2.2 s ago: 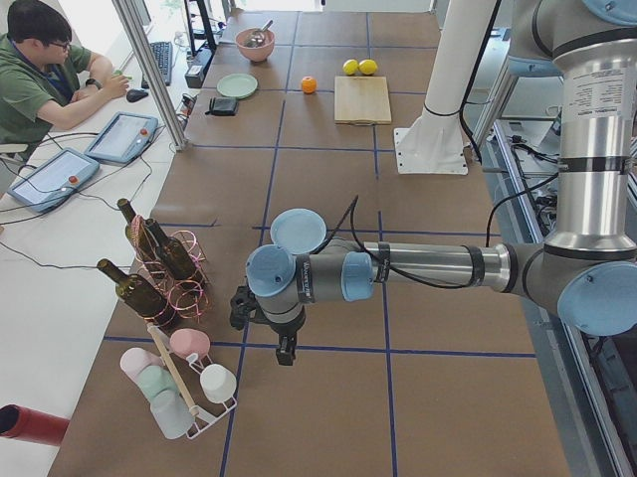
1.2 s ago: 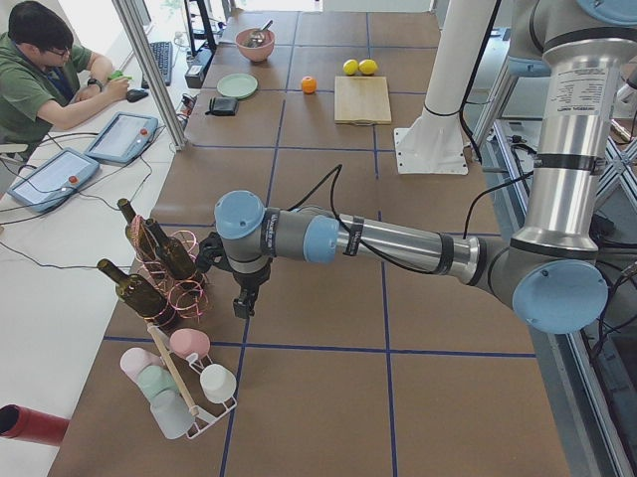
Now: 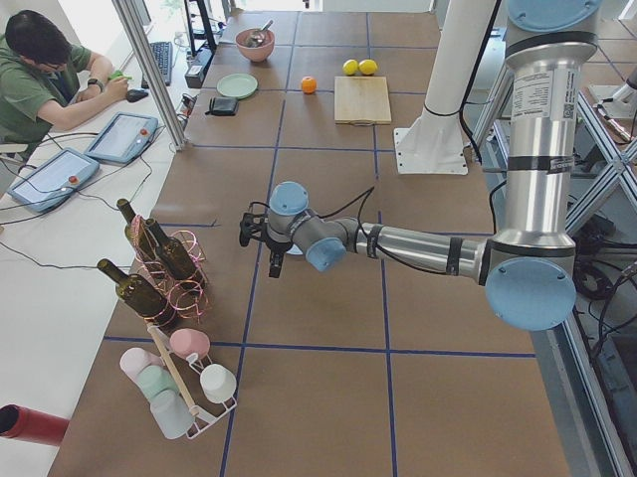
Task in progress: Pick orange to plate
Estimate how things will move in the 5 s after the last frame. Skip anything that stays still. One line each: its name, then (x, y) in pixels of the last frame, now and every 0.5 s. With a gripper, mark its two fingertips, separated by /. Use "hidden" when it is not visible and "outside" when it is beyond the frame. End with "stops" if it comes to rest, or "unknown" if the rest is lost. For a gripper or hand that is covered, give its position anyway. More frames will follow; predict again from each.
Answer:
light blue plate: (299, 231) (299, 231) (299, 230) (299, 228) (299, 225) (298, 206) (294, 178) (291, 149) (294, 143) (298, 144) (301, 145)
robot's left gripper: (273, 273)/(277, 246) (292, 268)/(293, 244) (301, 264)/(301, 240) (300, 262)/(300, 245) (300, 252)/(300, 251) (292, 232)/(292, 232) (274, 184)/(274, 184) (294, 159)/(294, 158) (302, 157)/(302, 156) (305, 158)/(305, 157) (300, 164)/(296, 149)
robot's right gripper: (308, 9)/(305, 3) (307, 11)/(305, 4) (307, 11)/(306, 5) (307, 11)/(306, 5) (307, 11)/(305, 4) (307, 10)/(305, 4) (305, 14)/(303, 7) (298, 21)/(298, 14) (297, 27)/(298, 20) (297, 29)/(298, 22) (298, 33)/(298, 25)

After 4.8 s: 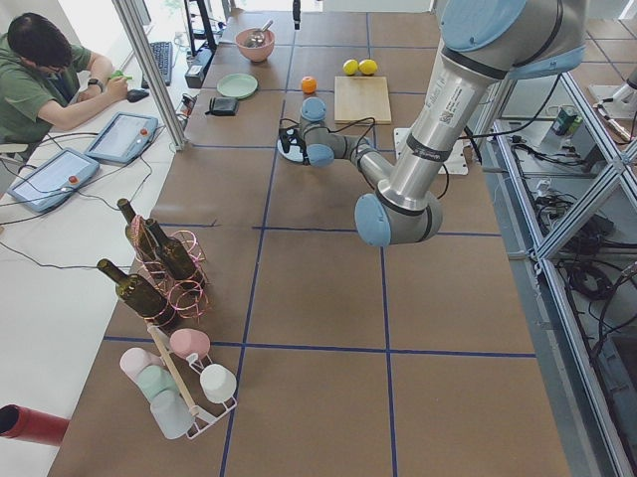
orange fruit: (309, 84) hidden hidden hidden hidden hidden hidden hidden hidden (295, 108) (301, 129)
robot's left gripper: (305, 163)/(302, 154) (295, 164)/(290, 144) (293, 163)/(291, 143) (290, 165)/(289, 145) (288, 166)/(287, 145) (288, 168)/(287, 147) (287, 168)/(287, 148) (278, 167)/(279, 147) (259, 177)/(264, 158) (243, 211)/(255, 191) (233, 242)/(249, 221)
robot's right gripper: (298, 30)/(299, 23) (297, 41)/(298, 33) (300, 65)/(300, 55) (305, 82)/(303, 71) (306, 87)/(304, 76) (308, 91)/(306, 79) (308, 92)/(307, 80) (305, 90)/(304, 81) (296, 96)/(295, 87) (294, 117)/(293, 107) (300, 140)/(299, 129)

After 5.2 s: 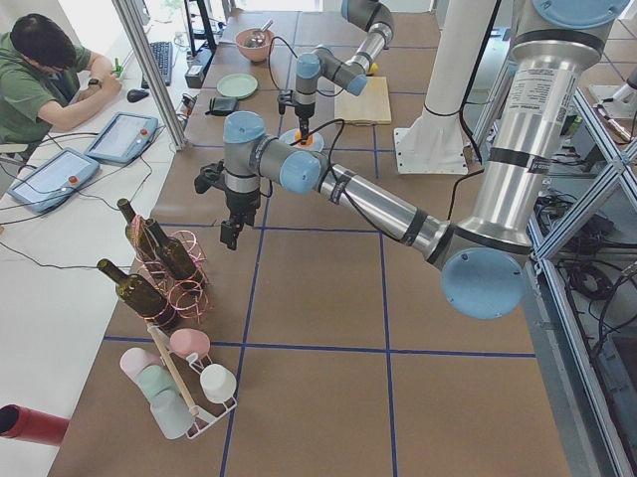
robot's left gripper: (232, 248)/(249, 226) (232, 250)/(249, 228) (231, 251)/(248, 229) (229, 284)/(249, 259) (256, 344)/(272, 309) (272, 352)/(283, 315) (269, 343)/(279, 306) stops
robot's right gripper: (302, 144)/(301, 133) (303, 147)/(302, 134) (295, 140)/(294, 127) (292, 96)/(291, 83) (292, 47)/(289, 37) (302, 22)/(298, 13) (309, 11)/(305, 3) (316, 2)/outside stops

